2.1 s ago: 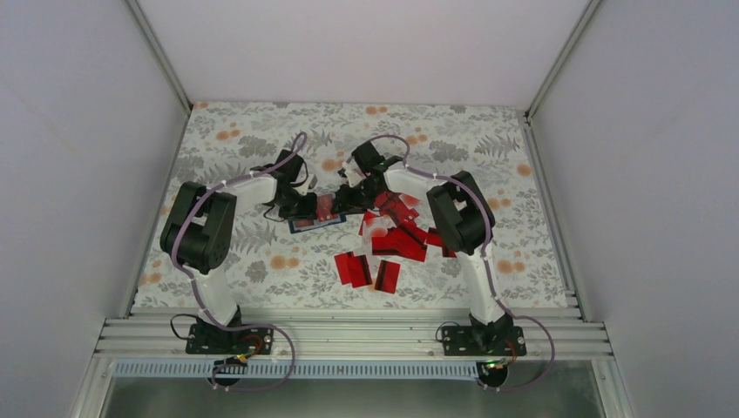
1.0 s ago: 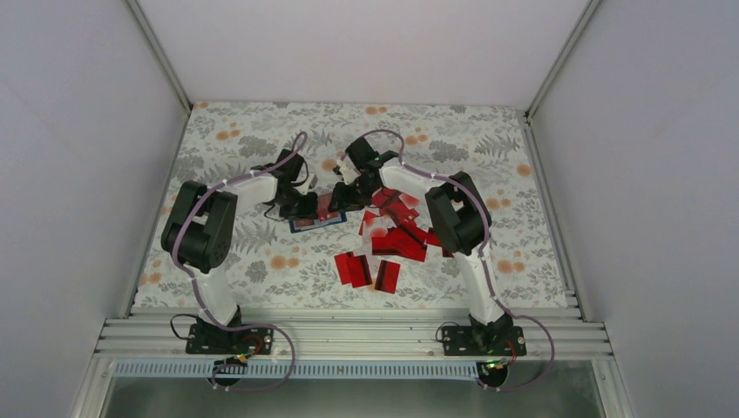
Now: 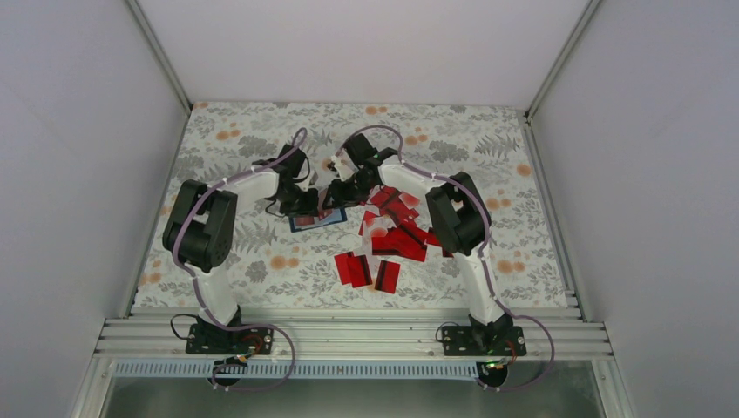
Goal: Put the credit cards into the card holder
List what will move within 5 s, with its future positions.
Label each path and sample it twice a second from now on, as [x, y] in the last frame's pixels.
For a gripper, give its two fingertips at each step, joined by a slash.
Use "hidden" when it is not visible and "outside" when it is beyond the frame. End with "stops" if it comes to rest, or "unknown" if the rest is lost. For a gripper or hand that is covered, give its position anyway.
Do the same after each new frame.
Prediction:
red credit card: [319, 204] [304, 211] hidden hidden hidden hidden hidden hidden hidden hidden hidden
robot's left gripper: [314, 214]/[317, 214] [279, 205]/[290, 203] [263, 221]/[279, 216] [268, 216]/[283, 212] [284, 213]/[297, 210] [314, 192]/[326, 194] [361, 199]/[371, 203] [389, 220]/[399, 225] [395, 225]/[405, 230] stops
robot's right gripper: [324, 208]/[331, 207] [317, 207]/[325, 206] [298, 209]/[306, 208] [308, 205]/[318, 203] [330, 202]/[340, 201] [391, 196]/[404, 197] [413, 224]/[429, 231] [414, 239]/[428, 250] [412, 235]/[424, 247] [410, 233]/[420, 246] [409, 233]/[417, 245]

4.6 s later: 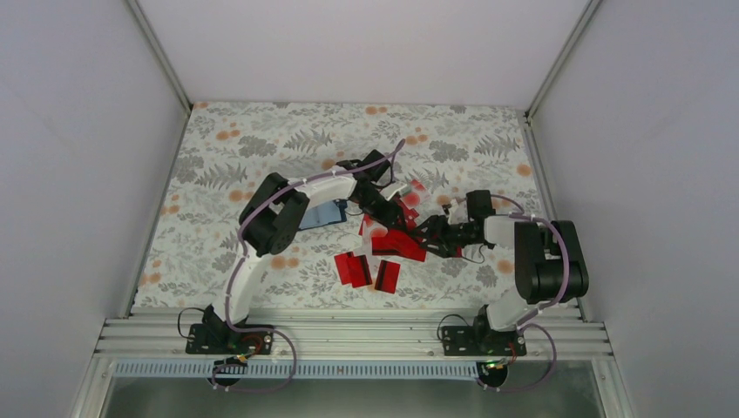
red card with black stripe: [411, 233] [408, 234] [403, 235] [403, 235] [402, 232] [401, 228] [398, 217] [392, 211] [385, 216] [377, 218] [373, 217]
robot's left gripper: [397, 226]/[406, 231] [391, 229]/[401, 233] [387, 232]/[399, 235] [393, 222]/[405, 225] [402, 220]/[411, 221] [402, 222]/[404, 222] [394, 221]/[395, 221] [386, 206]/[387, 206] [381, 218]/[381, 218] [372, 218]/[372, 218] [366, 214]/[366, 214]
robot's right gripper: [411, 233]/[420, 246] [409, 233]/[417, 245] [408, 231]/[415, 244] [406, 231]/[413, 243] [402, 227]/[409, 239] [401, 226]/[407, 238] [408, 221]/[418, 230] [416, 201]/[427, 209] [410, 190]/[418, 196] [387, 194]/[388, 193] [380, 206]/[380, 206]

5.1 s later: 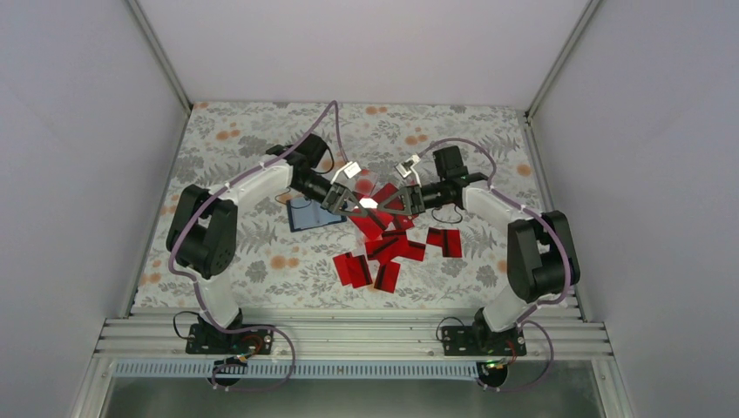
red card with black stripe: [372, 217] [371, 214] [372, 209] [375, 203] [376, 190] [375, 176] [376, 169] [376, 169] [377, 172] [372, 173] [366, 161]
robot's left gripper: [366, 214]/[366, 214] [367, 212]/[367, 212] [364, 207]/[365, 208] [358, 201]/[361, 201] [356, 186]/[364, 180] [359, 173]/[364, 167] [364, 166]/[365, 166] [361, 167]/[363, 165] [360, 166]/[361, 166] [356, 164]/[357, 164] [354, 150]/[354, 150]
robot's right gripper: [378, 209]/[378, 208] [377, 210]/[377, 210] [376, 208]/[376, 208] [384, 201]/[384, 201] [383, 185]/[383, 186] [382, 169]/[382, 169] [382, 165]/[382, 166] [382, 164]/[382, 165] [383, 163]/[383, 164] [386, 185]/[392, 191] [392, 178]/[400, 186]

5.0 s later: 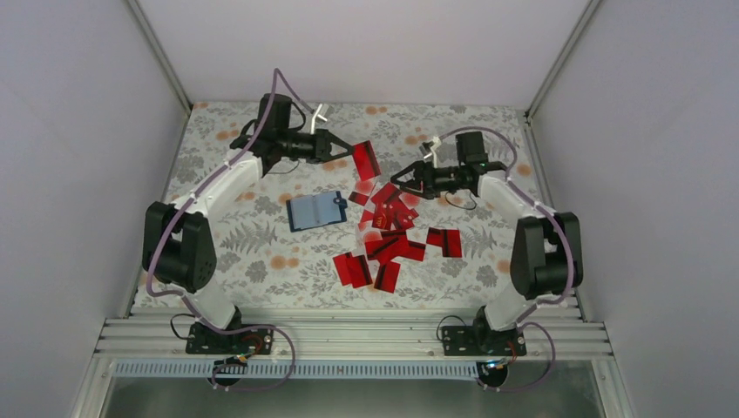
red card with black stripe: [366, 161] [370, 164] [373, 166] [370, 167] [365, 160] [361, 146] [358, 142] [350, 147] [310, 186] [304, 207] [307, 214]
robot's left gripper: [354, 151]/[354, 151] [359, 152]/[359, 152] [361, 154]/[361, 154] [357, 158]/[358, 156] [344, 166]/[351, 157] [346, 155]/[349, 146] [353, 150]/[354, 146] [351, 149]/[351, 148] [301, 186]/[302, 186] [301, 212]/[301, 212] [303, 220]/[303, 220]
robot's right gripper: [392, 180]/[401, 187] [391, 165]/[390, 170] [370, 165]/[370, 165] [366, 166]/[366, 166] [362, 160]/[362, 161] [359, 142]/[359, 143] [354, 142]/[354, 142] [351, 133]/[353, 141] [348, 159]/[355, 169] [331, 196]/[339, 202] [329, 201]/[337, 207]

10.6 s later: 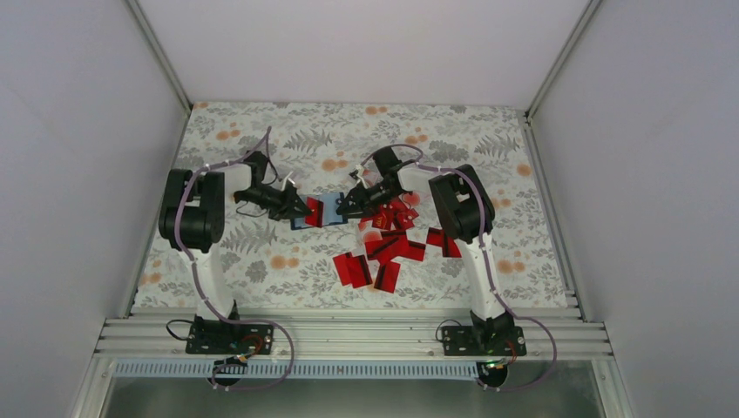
red card with black stripe: [314, 212] [316, 210] [318, 209] [318, 208] [321, 207] [324, 207] [327, 207] stops
robot's left gripper: [311, 214]/[311, 214] [314, 212]/[314, 212] [315, 210]/[316, 210] [314, 209]/[315, 209] [317, 210]/[317, 210] [322, 209]/[322, 209] [325, 210]/[325, 210] [323, 213]/[328, 210] [320, 213]/[330, 208] [325, 212]/[337, 209] [326, 214]/[339, 209]

